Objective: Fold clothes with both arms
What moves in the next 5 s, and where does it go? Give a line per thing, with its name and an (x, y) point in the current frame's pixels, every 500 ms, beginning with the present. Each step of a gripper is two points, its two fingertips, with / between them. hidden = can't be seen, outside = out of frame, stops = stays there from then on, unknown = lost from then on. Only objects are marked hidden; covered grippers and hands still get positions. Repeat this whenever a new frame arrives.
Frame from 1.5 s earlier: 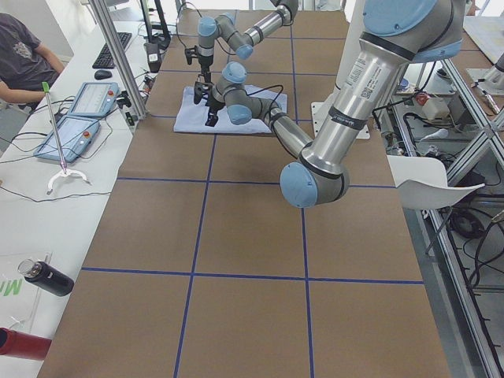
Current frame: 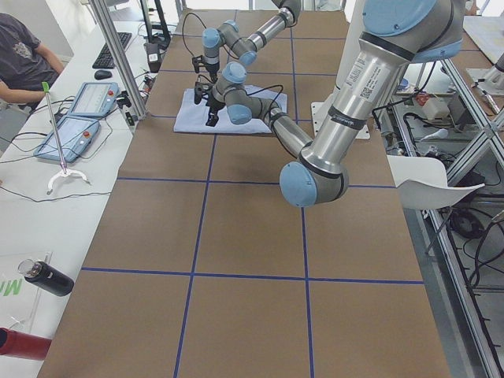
robot's left gripper: (207, 125)/(208, 107) (209, 124)/(209, 106) (234, 120)/(231, 102) (273, 123)/(268, 106) (287, 134)/(281, 118) (287, 136)/(281, 122) (286, 134)/(282, 125) (282, 126)/(282, 126) stops
robot's right gripper: (216, 90)/(213, 78) (217, 82)/(214, 71) (227, 71)/(225, 63) (243, 58)/(243, 53) (252, 53)/(252, 49) (254, 54)/(254, 49) (254, 54)/(254, 49) (256, 58)/(257, 53) (262, 73)/(267, 67) (272, 86)/(278, 80) (278, 95)/(285, 87)

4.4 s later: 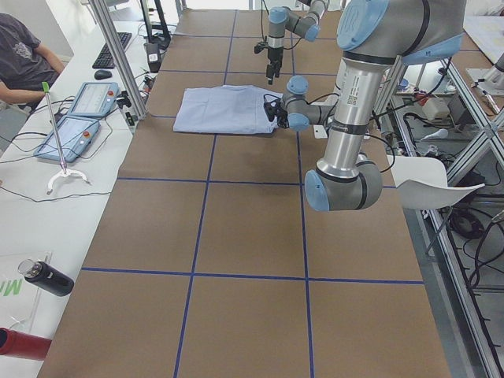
robot's right gripper: (269, 83)/(275, 77) (277, 94)/(283, 86) (280, 98)/(288, 90) (278, 103)/(287, 95) (277, 106)/(286, 98) (277, 104)/(286, 96) (278, 104)/(287, 96) (279, 105)/(288, 97) (279, 104)/(286, 98) (282, 101)/(282, 100) (282, 97)/(282, 97)

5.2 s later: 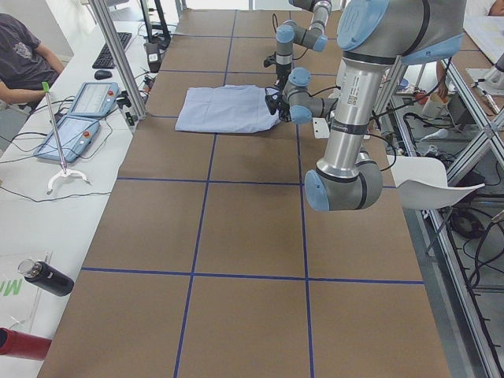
light blue shirt: (230, 109) (245, 110) (260, 110) (268, 112) (274, 114) (280, 116) (278, 117) (276, 118) stops
robot's left gripper: (281, 117)/(281, 117) (293, 111)/(293, 111) (310, 102)/(310, 102) (328, 88)/(327, 88) (325, 82)/(324, 81) (310, 89)/(310, 88) (299, 95)/(299, 94) (281, 101)/(281, 101) (270, 108)/(270, 108) (264, 114)/(264, 114) (260, 121)/(260, 120)
robot's right gripper: (283, 96)/(284, 95) (296, 89)/(296, 88) (309, 79)/(309, 79) (309, 59)/(310, 58) (304, 55)/(305, 54) (292, 65)/(293, 65) (282, 72)/(283, 72) (274, 79)/(275, 78) (267, 85)/(267, 84) (261, 91)/(262, 91) (258, 93)/(259, 93)

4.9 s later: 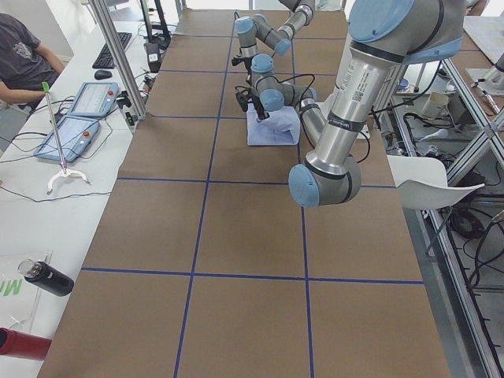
robot's left gripper: (260, 120)/(260, 119) (259, 123)/(259, 123) (257, 126)/(257, 126) (257, 126)/(257, 126) (256, 129)/(249, 117) (250, 126)/(242, 112) (247, 126)/(239, 111) (247, 126)/(239, 111) (246, 128)/(239, 113) (234, 132)/(228, 116) (211, 155)/(212, 137)
robot's right gripper: (259, 93)/(260, 93) (255, 95)/(255, 94) (252, 98)/(252, 98) (251, 98)/(251, 98) (243, 97)/(251, 92) (249, 99)/(257, 93) (254, 109)/(259, 101) (240, 111)/(243, 102) (228, 108)/(231, 98) (215, 87)/(218, 79) (210, 59)/(212, 51)

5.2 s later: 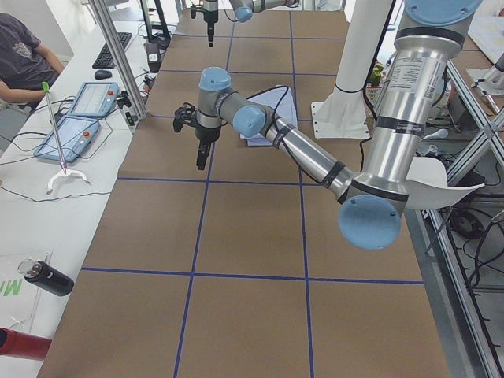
robot's left gripper: (200, 170)/(206, 152) (178, 215)/(193, 194) (185, 247)/(200, 222) (196, 276)/(209, 248) (202, 292)/(212, 263) (209, 278)/(216, 252) (212, 276)/(219, 249) stops
robot's right gripper: (212, 47)/(212, 38) (222, 21)/(220, 14) (233, 8)/(232, 1) (240, 4)/outside (246, 5)/outside (248, 7)/(248, 0) (250, 8)/(250, 1) (257, 10)/(257, 4) stops

